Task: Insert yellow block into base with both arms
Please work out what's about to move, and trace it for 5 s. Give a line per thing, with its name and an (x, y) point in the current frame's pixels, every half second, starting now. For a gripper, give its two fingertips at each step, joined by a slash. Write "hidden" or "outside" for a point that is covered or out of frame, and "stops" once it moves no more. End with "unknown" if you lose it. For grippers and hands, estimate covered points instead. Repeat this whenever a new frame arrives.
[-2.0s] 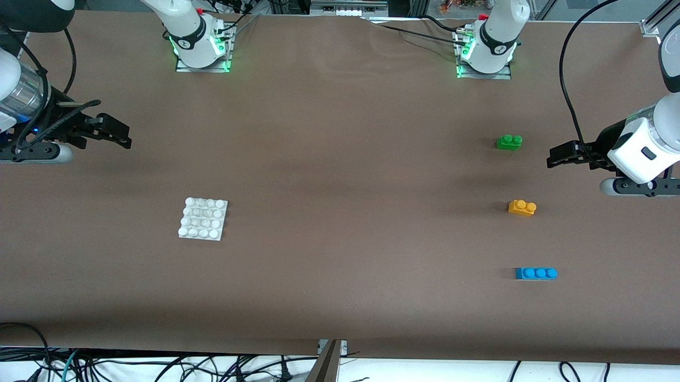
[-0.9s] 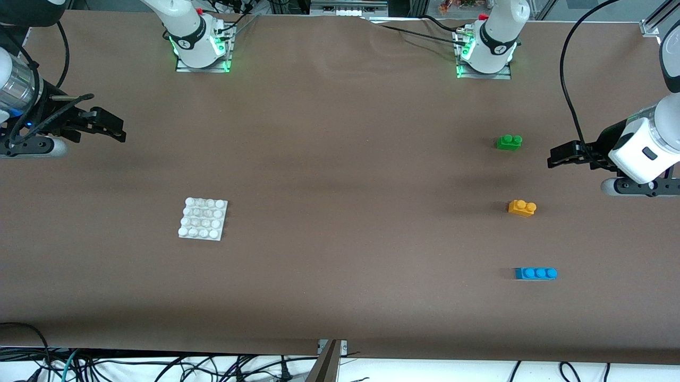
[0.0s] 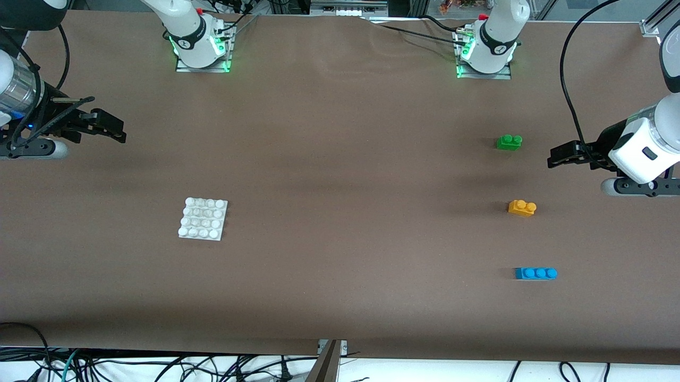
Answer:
robot's right gripper: (81, 139)/(122, 139) (81, 139)/(122, 139) (81, 139)/(122, 139) (81, 140)/(122, 140) (82, 145)/(123, 144) (85, 147)/(125, 146) (85, 147)/(125, 146) (91, 152)/(130, 152) (143, 187)/(174, 189) (166, 208)/(193, 211) (169, 212)/(195, 215)

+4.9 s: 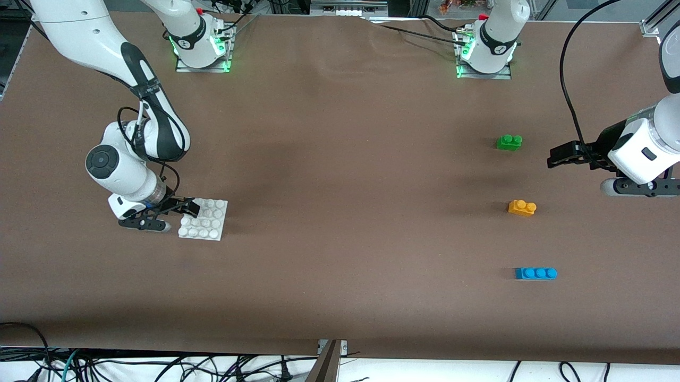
white studded base plate: (203, 219) (203, 219) (203, 219) (204, 220) (205, 221) (211, 221) (234, 221) (254, 222) (272, 222) (292, 219) (317, 212)
robot's right gripper: (168, 211)/(195, 215) (172, 215)/(197, 218) (176, 217)/(198, 220) (180, 220)/(201, 223) (182, 221)/(202, 224) (188, 222)/(207, 224) (213, 222)/(232, 224) (231, 223)/(250, 225) (252, 223)/(271, 226) (271, 219)/(290, 222) (298, 212)/(317, 214)

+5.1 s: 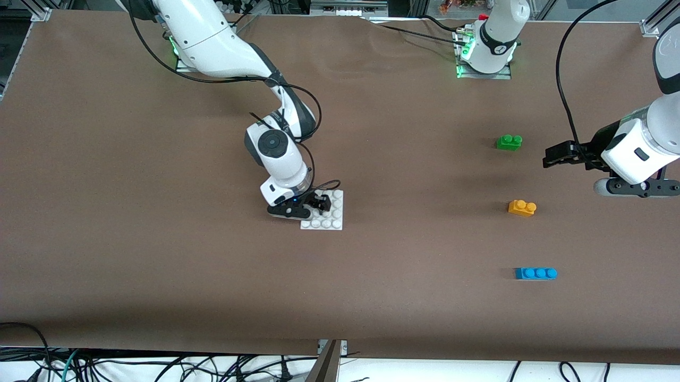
white studded base plate: (322, 210) (343, 195) (354, 189) stops
robot's left gripper: (545, 163)/(584, 165) (544, 164)/(583, 165) (542, 167)/(580, 168) (542, 167)/(580, 168) (542, 167)/(580, 168) (545, 171)/(582, 171) (546, 189)/(580, 193) (533, 190)/(564, 195) (523, 198)/(553, 206) (513, 201)/(540, 210) (512, 201)/(539, 211)
robot's right gripper: (302, 210)/(321, 213) (325, 197)/(344, 198) (336, 190)/(355, 192) (341, 192)/(361, 193) (331, 197)/(358, 199) (263, 209)/(294, 215) (156, 183)/(194, 186) (76, 154)/(115, 157) (65, 154)/(104, 159) (80, 153)/(120, 156) (80, 147)/(122, 149)

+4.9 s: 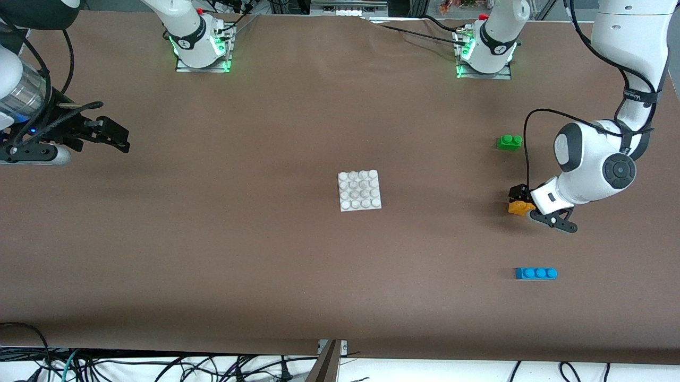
yellow block: (522, 208) (522, 208) (522, 208) (522, 208) (521, 207) (513, 205) (499, 202) (465, 193) hidden hidden hidden
robot's left gripper: (511, 200)/(538, 210) (513, 200)/(539, 210) (511, 199)/(537, 209) (509, 199)/(535, 208) (508, 202)/(533, 210) (511, 204)/(530, 210) (510, 202)/(530, 206) (452, 189)/(473, 191) (401, 170)/(422, 172) (365, 168)/(386, 169) (354, 174)/(374, 176)
robot's right gripper: (83, 148)/(125, 149) (78, 147)/(120, 149) (51, 147)/(93, 152) stops

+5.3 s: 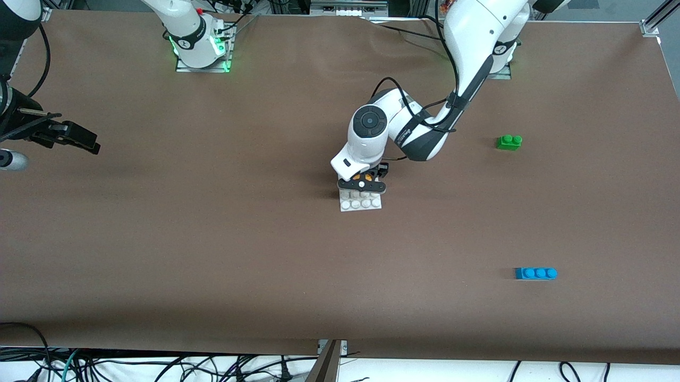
robot's left gripper: (350, 175)/(370, 176) (351, 177)/(370, 179) (348, 178)/(367, 180) (351, 182)/(371, 183) (350, 181)/(369, 181) (349, 180)/(369, 180) (348, 180)/(370, 180) (344, 179)/(372, 180) (355, 184)/(386, 183) (411, 186)/(448, 186) (505, 181)/(546, 183)

